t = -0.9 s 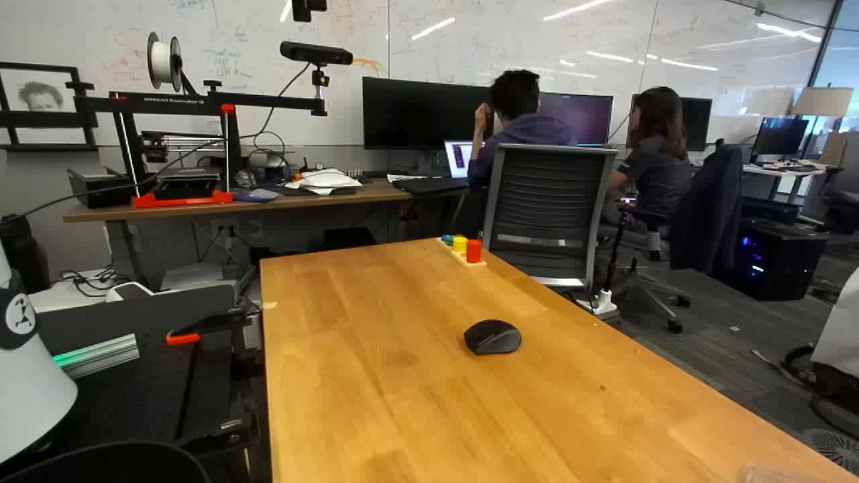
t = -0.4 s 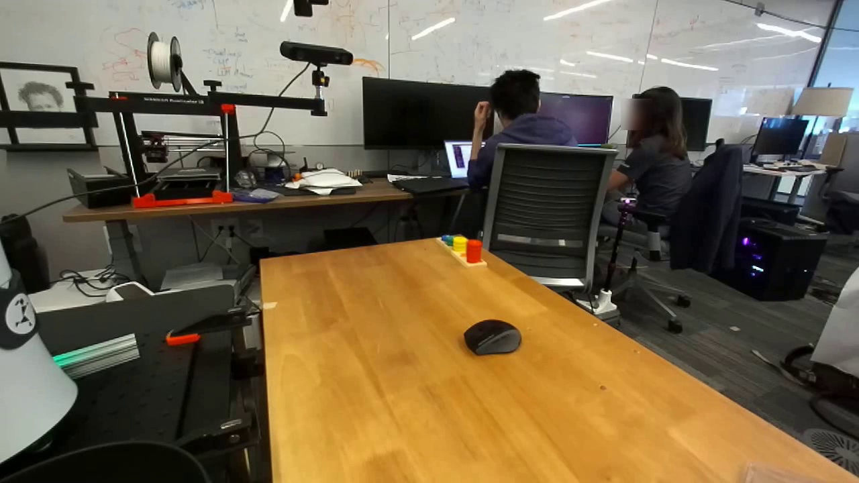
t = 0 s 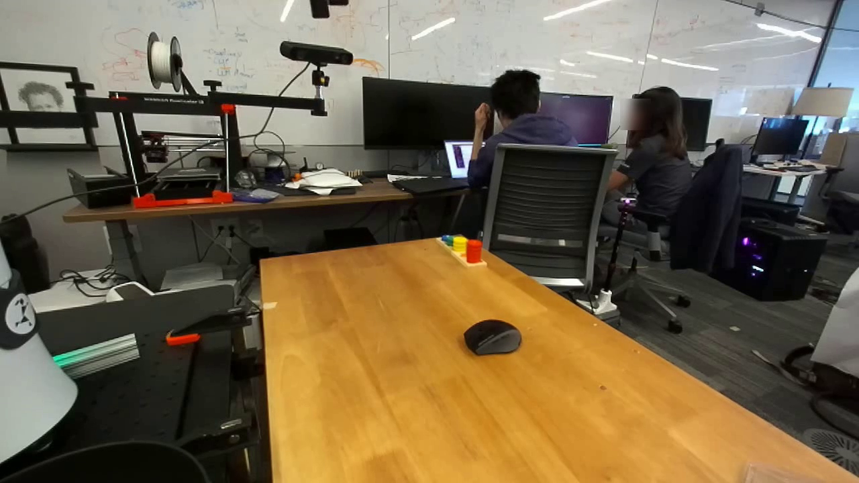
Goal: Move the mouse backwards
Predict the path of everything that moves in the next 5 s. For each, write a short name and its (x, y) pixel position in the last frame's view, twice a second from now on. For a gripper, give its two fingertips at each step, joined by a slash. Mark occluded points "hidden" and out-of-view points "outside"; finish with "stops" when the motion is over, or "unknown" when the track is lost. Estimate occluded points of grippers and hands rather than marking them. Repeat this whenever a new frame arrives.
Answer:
gripper: (341, 4)/(324, 18) outside/(436, 16) (544, 44)/(527, 49) (550, 108)/(549, 109) (529, 166)/(528, 165) (493, 220)/(492, 219) (478, 269)/(477, 268) (471, 319)/(470, 318) (463, 354)/(462, 353) (462, 345)/(462, 344) (466, 341)/(466, 340)

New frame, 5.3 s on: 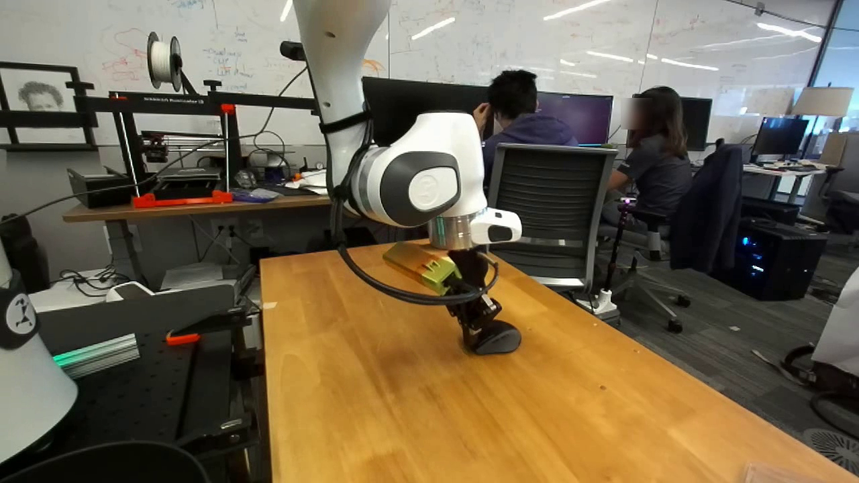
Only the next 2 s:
gripper: (471, 343)/(471, 343) (479, 342)/(479, 342) (479, 331)/(478, 330) (493, 288)/(491, 287) (475, 197)/(474, 197)

